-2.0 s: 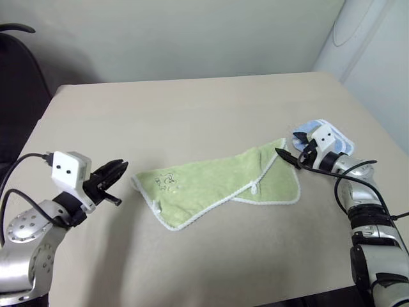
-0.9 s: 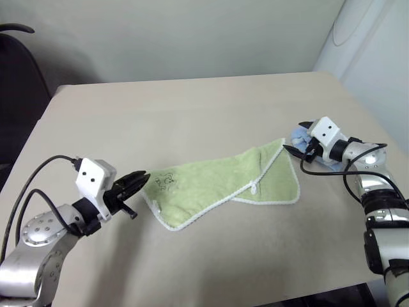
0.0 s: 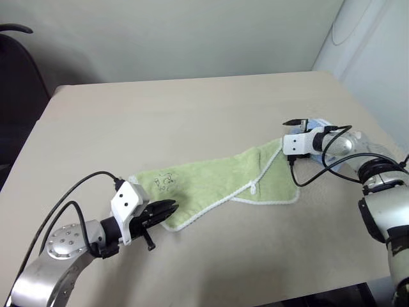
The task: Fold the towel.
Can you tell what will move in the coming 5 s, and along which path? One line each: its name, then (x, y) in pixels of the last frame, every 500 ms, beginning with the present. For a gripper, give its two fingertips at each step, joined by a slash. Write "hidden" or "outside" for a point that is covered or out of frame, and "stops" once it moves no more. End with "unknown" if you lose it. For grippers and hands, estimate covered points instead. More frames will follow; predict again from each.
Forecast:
green towel: (219, 184) (219, 184) (219, 184) (219, 184) (219, 184) (219, 182) (227, 177) (217, 149) (209, 98) (212, 160) (202, 172)
left gripper: (176, 201)/(178, 205) (167, 196)/(170, 200) (156, 190)/(159, 194) (166, 200)/(168, 217) (175, 210)/(177, 239) (174, 219)/(176, 224) (162, 186)/(168, 190) (138, 124)/(147, 127) (109, 82)/(118, 85) (133, 187)/(141, 191) (127, 185)/(135, 187)
right gripper: (282, 123)/(282, 152) (278, 132)/(278, 148) (276, 140)/(276, 143) (278, 140)/(279, 143) (281, 139)/(281, 143) (282, 140)/(283, 143) (284, 137)/(286, 139) (292, 106)/(294, 109) (310, 69)/(309, 74) (289, 153)/(289, 158) (279, 142)/(279, 146)

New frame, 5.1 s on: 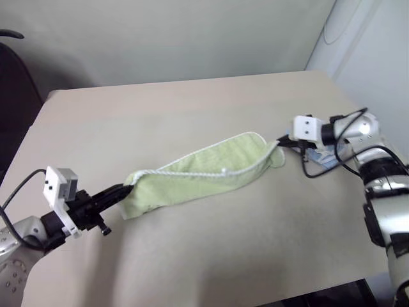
green towel: (200, 175) (193, 171) stops
left gripper: (125, 184)/(134, 187) (115, 183)/(122, 184) (112, 187)/(130, 193) (97, 178)/(122, 185) (106, 189)/(128, 201) (122, 207)/(140, 225) (120, 208)/(138, 228) (118, 209)/(136, 230) (119, 192)/(138, 212) (122, 165)/(143, 181) (136, 152)/(157, 166)
right gripper: (277, 139)/(277, 144) (258, 126)/(258, 130) (254, 117)/(254, 133) (273, 105)/(262, 127) (278, 119)/(265, 135) (273, 140)/(263, 151) (272, 144)/(267, 149) (274, 141)/(271, 144) (274, 138)/(272, 140) stops

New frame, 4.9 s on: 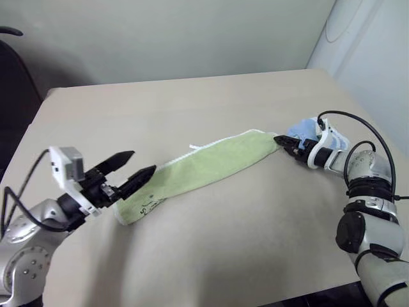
green towel: (194, 173) (193, 173) (191, 173) (194, 172) (199, 170) (201, 170) (203, 170) (192, 177) stops
left gripper: (135, 152)/(156, 166) (139, 154)/(161, 168) (144, 157)/(166, 170) (141, 157)/(163, 170) (136, 155)/(159, 168) (135, 153)/(158, 166) (134, 152)/(158, 164) (141, 153)/(164, 165) (141, 157)/(164, 168) (130, 182)/(150, 186) (118, 213)/(135, 207)
right gripper: (275, 136)/(273, 139) (267, 137)/(265, 139) (259, 137)/(257, 139) (256, 139)/(254, 141) (252, 139)/(250, 143) (258, 139)/(256, 142) (264, 138)/(262, 141) (218, 169)/(217, 174) (211, 164)/(213, 188) (214, 161)/(213, 177) (212, 163)/(211, 168)

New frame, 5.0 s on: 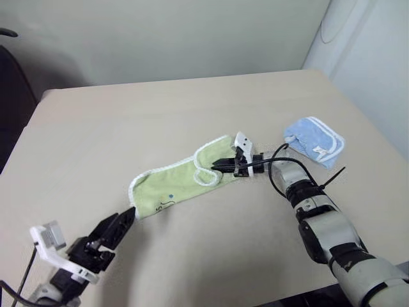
green towel: (192, 177) (193, 177) (198, 175) (197, 175) (160, 173) (197, 166) (197, 170) stops
left gripper: (118, 213)/(135, 207) (147, 212)/(150, 212) (150, 193)/(153, 193) (148, 196)/(151, 198) (96, 180)/(100, 181) (199, 152)/(203, 154) (215, 175)/(220, 178) (187, 141)/(206, 146) (180, 157)/(184, 159) (183, 167)/(187, 169) (158, 169)/(161, 170)
right gripper: (212, 163)/(211, 168) (214, 125)/(213, 130) (219, 124)/(217, 129) (222, 124)/(220, 129) (226, 124)/(224, 129) (228, 125)/(226, 129) (236, 129)/(234, 132) (231, 134)/(228, 138) (204, 145)/(203, 147) (206, 168)/(206, 171) (227, 134)/(226, 137)

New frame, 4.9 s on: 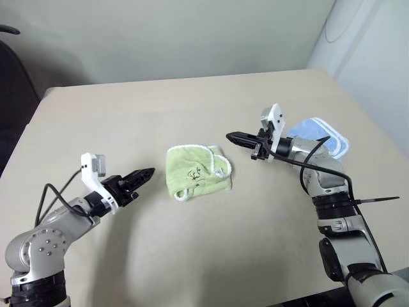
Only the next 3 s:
green towel: (198, 171) (201, 171) (208, 170) (176, 163) (64, 147) (62, 161) (60, 175)
left gripper: (151, 168)/(155, 169) (185, 170)/(189, 172) (201, 169)/(204, 171) (164, 162)/(168, 164) (52, 144)/(61, 144) (28, 169)/(44, 162) (5, 194)/(28, 180)
right gripper: (227, 134)/(226, 137) (229, 134)/(228, 136) (231, 135)/(230, 137) (232, 133)/(231, 136) (238, 130)/(236, 132) (236, 133)/(235, 135) (235, 136)/(234, 138)

